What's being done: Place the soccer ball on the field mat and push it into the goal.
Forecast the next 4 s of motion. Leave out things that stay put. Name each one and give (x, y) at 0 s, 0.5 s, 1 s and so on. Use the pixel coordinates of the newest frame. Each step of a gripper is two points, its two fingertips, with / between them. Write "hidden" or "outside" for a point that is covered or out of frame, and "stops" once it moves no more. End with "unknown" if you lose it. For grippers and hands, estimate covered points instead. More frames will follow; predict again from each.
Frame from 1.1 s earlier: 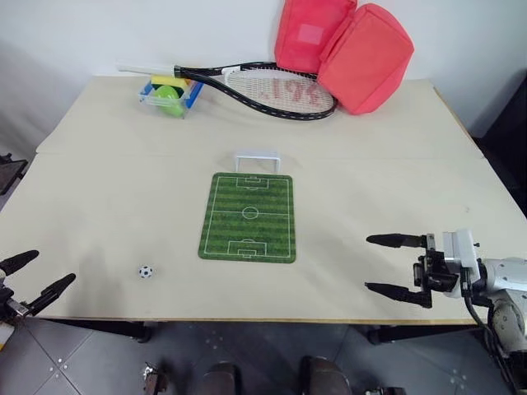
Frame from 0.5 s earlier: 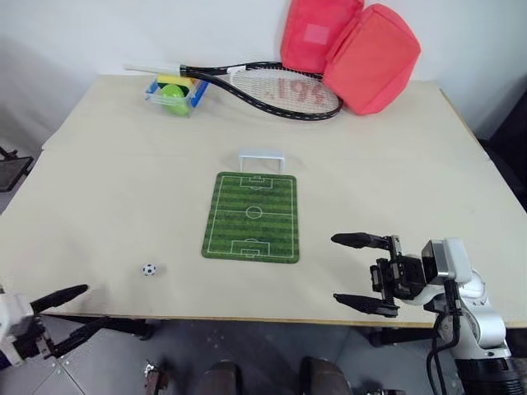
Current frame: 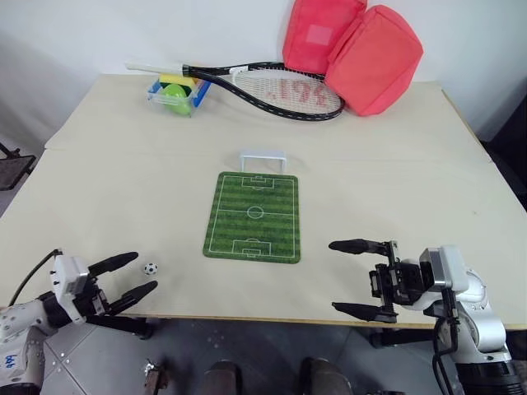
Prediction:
small black-and-white soccer ball: (151, 269) (151, 269) (221, 234) (251, 244) (256, 245) (255, 247) (260, 247) (260, 236) hidden
left gripper: (138, 254)/(157, 283) (160, 260)/(166, 270) (231, 225)/(234, 239) (261, 238)/(263, 251) (264, 231)/(267, 258) (259, 217)/(260, 248) (227, 273)/(228, 279) (257, 250)/(258, 255) (272, 208)/(273, 211)
right gripper: (329, 246)/(332, 304) (329, 247)/(329, 303) (372, 239)/(366, 290) (390, 255)/(380, 301) (389, 258)/(377, 304) (380, 252)/(368, 297) (380, 239)/(368, 283) (380, 239)/(365, 281) (384, 226)/(359, 263)

